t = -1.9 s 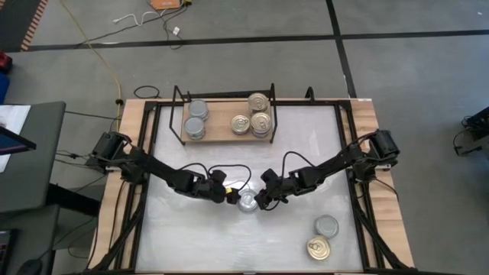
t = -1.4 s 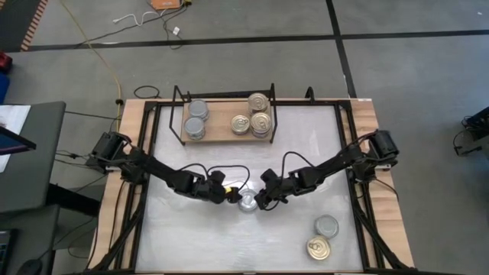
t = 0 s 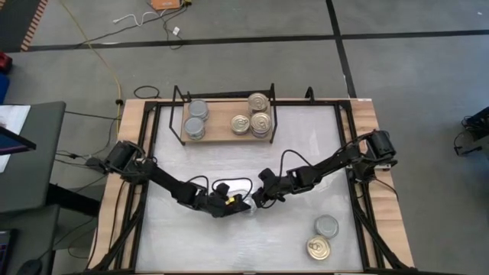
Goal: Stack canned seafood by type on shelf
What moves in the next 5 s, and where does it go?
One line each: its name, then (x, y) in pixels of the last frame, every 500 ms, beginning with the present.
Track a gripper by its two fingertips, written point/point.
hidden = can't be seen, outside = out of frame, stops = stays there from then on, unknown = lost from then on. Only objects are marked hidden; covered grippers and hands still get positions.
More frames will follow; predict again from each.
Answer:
robot's left gripper: (240, 212)/(250, 208) (236, 213)/(248, 210) (236, 214)/(248, 211) (234, 213)/(246, 210) (239, 211)/(251, 208) (243, 207)/(254, 204) (244, 204)/(254, 202) stops
robot's right gripper: (255, 196)/(257, 196) (257, 196)/(258, 196) (258, 197)/(259, 196) (258, 197)/(260, 196) (259, 197)/(260, 196) (257, 197)/(258, 196) (259, 198)/(261, 197) (258, 196)/(259, 195) (276, 194)/(279, 192) (268, 195)/(269, 194) (261, 200)/(265, 197)

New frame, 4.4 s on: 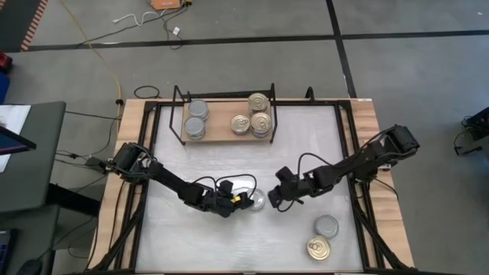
silver can: (255, 200) (255, 200) (255, 203) (254, 205) (251, 202) (252, 202) (252, 202) (249, 199) (240, 192) (224, 179) (217, 174)
robot's left gripper: (245, 203)/(253, 201) (245, 204)/(253, 202) (244, 206)/(253, 204) (246, 210)/(255, 207) (249, 206)/(258, 203) (251, 203)/(255, 202) (251, 203)/(255, 202) (251, 202)/(255, 201) (242, 194)/(245, 193) (223, 180)/(227, 179) (218, 175)/(221, 174)
robot's right gripper: (270, 194)/(272, 193) (262, 200)/(266, 197) (261, 198)/(262, 198) (260, 197)/(260, 197) (257, 194)/(257, 194) (257, 194)/(257, 193) (257, 197)/(258, 195) (271, 194)/(274, 190) (280, 191)/(283, 188) stops

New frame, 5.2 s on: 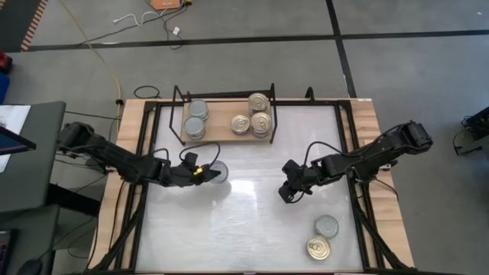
silver can: (217, 172) (215, 160) (221, 158) (218, 148) (216, 137) (215, 131) (214, 128) stops
robot's left gripper: (218, 173)/(221, 172) (216, 162)/(218, 160) (222, 159)/(224, 156) (221, 144)/(222, 140) (223, 135)/(224, 130) (219, 133)/(219, 128) (217, 129)/(218, 124) (219, 130)/(220, 122) (220, 133)/(222, 125) (222, 135)/(224, 127) (225, 141)/(228, 134)
robot's right gripper: (279, 190)/(282, 188) (278, 190)/(281, 188) (281, 190)/(284, 187) (283, 186)/(286, 183) (284, 186)/(286, 183) (284, 183)/(287, 180) stops

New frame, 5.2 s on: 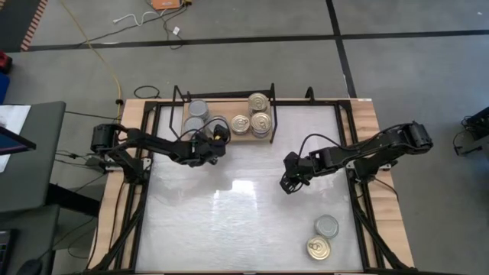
robot's left gripper: (226, 140)/(229, 133) (229, 139)/(231, 132) (229, 139)/(231, 132) (236, 146)/(240, 141) (242, 160)/(247, 163) (237, 157)/(242, 161) (237, 157)/(242, 161) (237, 157)/(242, 161) (236, 158)/(242, 162) (234, 163)/(240, 166) (231, 164)/(235, 169)
robot's right gripper: (284, 181)/(287, 179) (284, 181)/(287, 179) (284, 181)/(287, 179) (288, 182)/(290, 179) (299, 182)/(302, 180) (296, 181)/(299, 180) (296, 181)/(298, 180) (294, 181)/(296, 180) (294, 181)/(296, 180) (294, 181)/(296, 180) (300, 185)/(302, 184)

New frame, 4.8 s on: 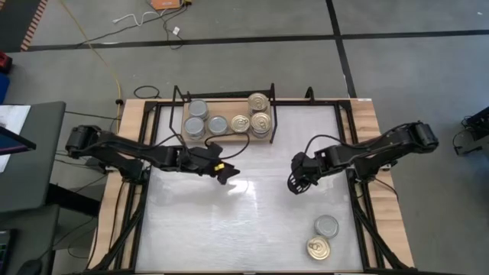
silver can: (326, 227) (326, 227) (326, 227) hidden hidden (264, 184) stops
robot's left gripper: (235, 167)/(240, 171) (225, 160)/(229, 166) (223, 160)/(227, 166) (223, 160)/(227, 166) (223, 160)/(227, 166) (223, 165)/(228, 170) (242, 179)/(247, 181) (258, 185)/(265, 187) (250, 186)/(258, 187) (246, 186)/(254, 188) (246, 189)/(254, 191)
robot's right gripper: (295, 183)/(297, 181) (308, 197)/(309, 196) (327, 220)/(328, 220) (313, 223)/(313, 222) (258, 190)/(258, 190) (293, 187)/(294, 187) (289, 172)/(291, 172) (281, 180)/(287, 177) (275, 184)/(281, 181) (270, 185)/(275, 183) (269, 184)/(274, 183)

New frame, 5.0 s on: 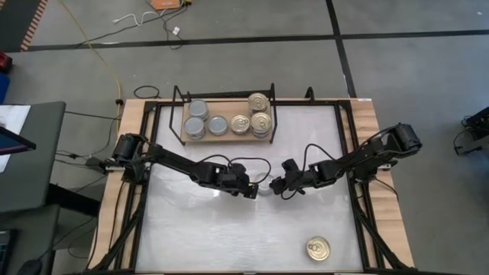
robot's left gripper: (246, 189)/(254, 191) (246, 190)/(254, 193) (245, 189)/(255, 193) (245, 186)/(255, 189) (248, 183)/(258, 186) (248, 182)/(258, 185) (247, 186)/(258, 189) (251, 192)/(261, 194) (256, 197)/(265, 198) (254, 191)/(261, 192) (258, 188)/(263, 189)

